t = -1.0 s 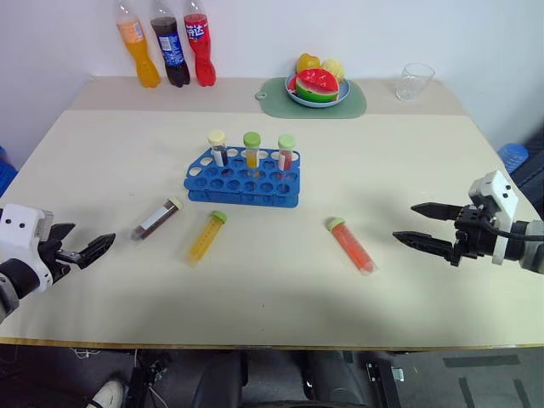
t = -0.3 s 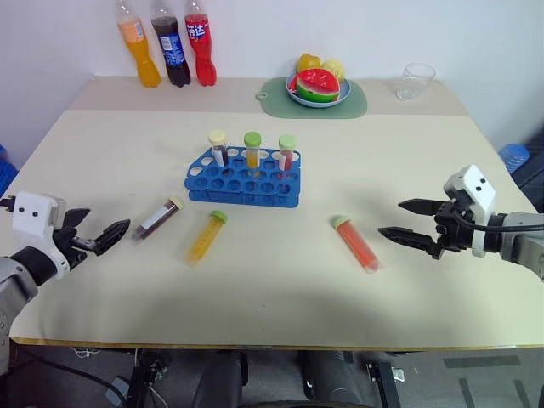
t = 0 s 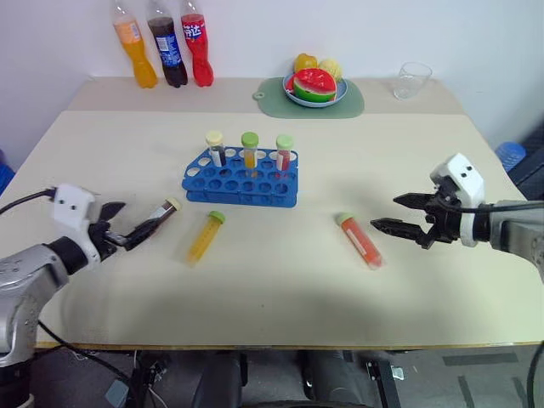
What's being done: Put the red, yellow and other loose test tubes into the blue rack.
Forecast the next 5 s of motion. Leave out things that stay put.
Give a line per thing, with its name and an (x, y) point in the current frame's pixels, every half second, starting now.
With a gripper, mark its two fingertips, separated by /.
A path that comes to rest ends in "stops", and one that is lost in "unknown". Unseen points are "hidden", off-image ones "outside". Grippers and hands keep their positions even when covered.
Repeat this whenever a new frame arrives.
red test tube with light green cap: (360, 241) (366, 240) (366, 239) (316, 179) (278, 161) (270, 167) (275, 179) (275, 179) (275, 179) (275, 179) (284, 178)
yellow test tube with green cap: (206, 238) (206, 238) (206, 238) (203, 238) (202, 238) (199, 239) (199, 239) (199, 239) (200, 239) (186, 233) (196, 136)
left gripper: (126, 203)/(161, 219) (228, 230)/(246, 270) (237, 241)/(254, 283) (213, 229)/(237, 259) (200, 213)/(229, 237) (203, 213)/(232, 236) (200, 207)/(230, 229) (204, 219)/(225, 233) (208, 230)/(220, 236) (189, 224)/(198, 229) (191, 136)/(207, 140)
right gripper: (393, 200)/(370, 222) (374, 221)/(354, 230) (367, 226)/(354, 235) (323, 168)/(305, 178) (286, 150)/(268, 157) (278, 157)/(260, 165) (281, 147)/(248, 168) (278, 172)/(258, 206) (274, 197)/(268, 244) (272, 203)/(266, 252) (272, 207)/(264, 254)

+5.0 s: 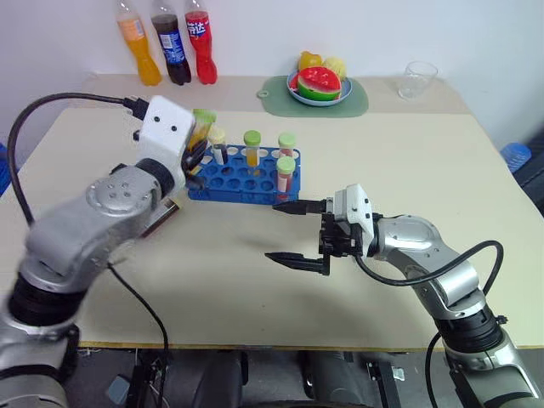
yellow test tube with green cap: (196, 136) (227, 133) (235, 147) (243, 161) (245, 172) (246, 173) (248, 175) stops
dark brown test tube with cream cap: (156, 218) (156, 218) (156, 218) (156, 218) (156, 218) (156, 218) (156, 218) (137, 198) (144, 155) (213, 138) (216, 157)
left gripper: (191, 136)/(207, 140) (218, 127)/(237, 127) (226, 141)/(246, 142) (235, 154)/(254, 157) (219, 170)/(249, 176) (190, 188)/(217, 197) (161, 206)/(185, 217) (132, 193)/(148, 201) (137, 151)/(154, 155) (205, 136)/(222, 136) (207, 152)/(224, 150)
right gripper: (272, 207)/(264, 254) (270, 205)/(259, 249) (271, 203)/(260, 247) (271, 202)/(260, 246) (273, 203)/(263, 247) (278, 207)/(269, 252) (282, 211)/(275, 256) (285, 214)/(277, 261) (283, 215)/(274, 260) (277, 212)/(267, 254) (278, 209)/(267, 252)

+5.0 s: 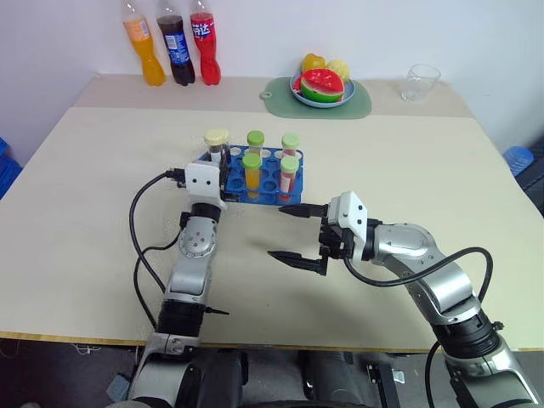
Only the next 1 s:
dark brown test tube with cream cap: (216, 157) (218, 164) (212, 174)
left gripper: (207, 152)/(224, 150) (211, 159)/(227, 159) (146, 161)/(182, 171)
right gripper: (278, 209)/(267, 252) (278, 209)/(267, 252) (326, 184)/(308, 218)

